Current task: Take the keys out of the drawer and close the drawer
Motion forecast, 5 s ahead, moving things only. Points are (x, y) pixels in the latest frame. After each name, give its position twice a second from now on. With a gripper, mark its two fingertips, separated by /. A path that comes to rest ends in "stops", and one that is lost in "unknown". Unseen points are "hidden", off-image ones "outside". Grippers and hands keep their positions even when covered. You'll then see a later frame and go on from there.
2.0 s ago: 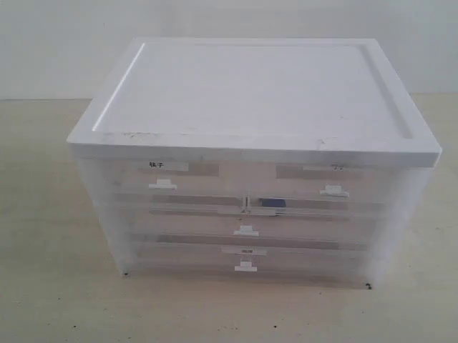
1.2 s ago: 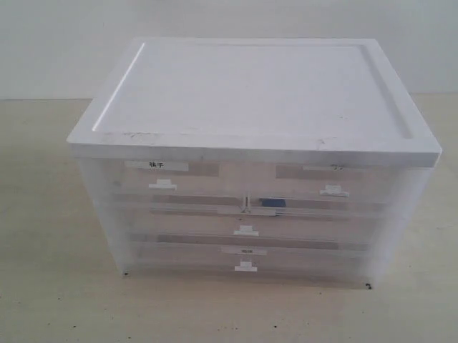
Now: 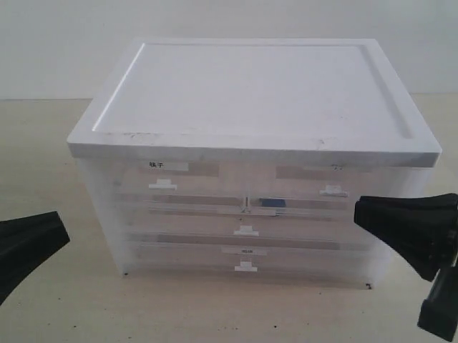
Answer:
bunch of keys with blue fob: (266, 194) (266, 194) (266, 194) (266, 194) (266, 194) (266, 194) (266, 198) (268, 210) (268, 210) (268, 209) (267, 206)
wide translucent plastic drawer: (248, 199) (248, 199) (248, 199) (248, 199) (248, 199) (248, 199) (248, 203) (250, 217) (250, 217) (249, 216) (248, 211)
robot's left gripper: (64, 226)/(66, 230) (94, 239)/(95, 243) (155, 240)/(156, 246) (248, 249)/(253, 283) (248, 234)/(252, 262) (249, 233)/(250, 239) (248, 238)/(248, 242) (263, 286)/(263, 290) (254, 277)/(255, 293) (255, 252)/(257, 280) (249, 244)/(250, 266)
robot's right gripper: (353, 207)/(353, 207) (343, 203)/(343, 203) (349, 186)/(349, 186) (350, 183)/(350, 183) (350, 183)/(350, 183) (350, 183)/(350, 183) (352, 181)/(352, 181) stops

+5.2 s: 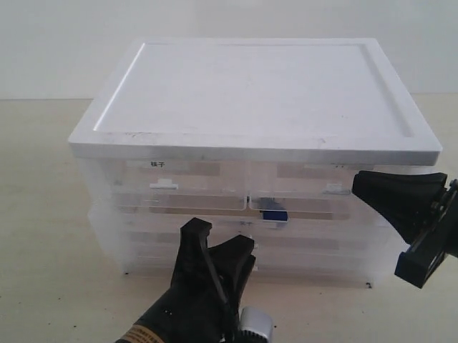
bunch of keys with blue fob: (267, 204) (266, 203) (266, 203) (266, 203) (266, 199) (266, 199) (267, 212) (268, 221) stops
wide translucent plastic drawer: (248, 209) (247, 208) (247, 207) (247, 207) (248, 202) (248, 201) (249, 219) (250, 229) stops
robot's left gripper: (249, 244)/(250, 258) (240, 261)/(240, 265) (254, 263)/(252, 297) (258, 246)/(257, 271) (251, 232)/(252, 238) (248, 240)/(248, 244) (253, 275)/(253, 279) (264, 341)/outside (250, 246)/(270, 296) (233, 210)/(254, 267) (225, 234)/(237, 280)

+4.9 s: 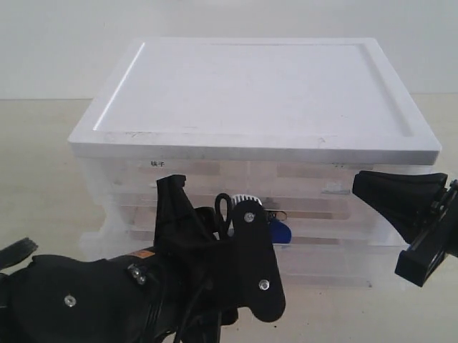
bunch of keys with blue fob: (268, 221) (268, 221) (269, 247) (271, 257) (271, 257) (271, 257) (271, 257) (272, 258) (272, 259) hidden hidden
wide translucent plastic drawer: (250, 229) (250, 229) (251, 261) (253, 269) (253, 269) (253, 269) (253, 270) (253, 272) stops
robot's left gripper: (226, 230)/(239, 282) (228, 240)/(237, 277) (227, 286)/(233, 324) (226, 283)/(233, 322) (226, 189)/(284, 239) (251, 207)/(314, 247) (244, 223)/(302, 251) (244, 234)/(298, 258) (257, 240)/(310, 266) (256, 245)/(306, 272) (275, 252)/(292, 263)
robot's right gripper: (354, 179)/(354, 179) (354, 179)/(354, 179) (354, 179)/(354, 179) (354, 179)/(354, 179) (354, 179)/(354, 179) (353, 179)/(353, 179) (343, 179)/(343, 179) stops

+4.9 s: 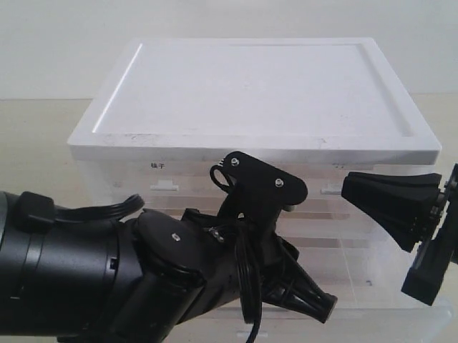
wide translucent plastic drawer: (253, 274) (253, 274) (253, 274) (252, 272) (249, 257) (249, 240) (249, 232) (250, 231) (250, 231) (250, 231) (250, 201)
robot's left gripper: (273, 252)/(291, 262) (284, 201)/(292, 206) (335, 276)/(347, 289) outside (237, 331)/(242, 340) (266, 320)/(271, 329) (254, 286)/(260, 295) (284, 318)/(289, 327) (268, 270)/(296, 324) (273, 331)/(276, 337) (239, 246)/(241, 249)

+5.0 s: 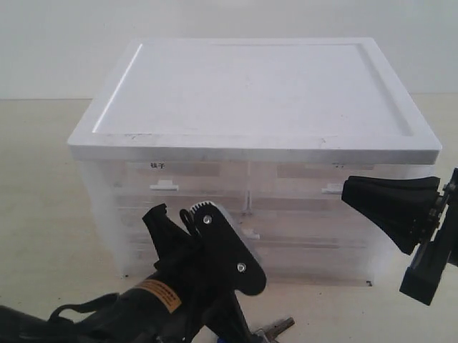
bunch of keys with blue fob: (255, 341) (255, 341) (255, 341) (267, 326) (270, 314) (270, 314) (268, 307) stops
robot's left gripper: (239, 246)/(241, 249) (249, 264)/(252, 268) (235, 314)/(238, 319) outside (249, 315)/(252, 318) outside (265, 326)/(268, 330) outside (206, 241)/(210, 248) outside outside
robot's right gripper: (342, 185)/(342, 185) (341, 185)/(341, 185) (391, 160)/(391, 160) outside outside outside stops

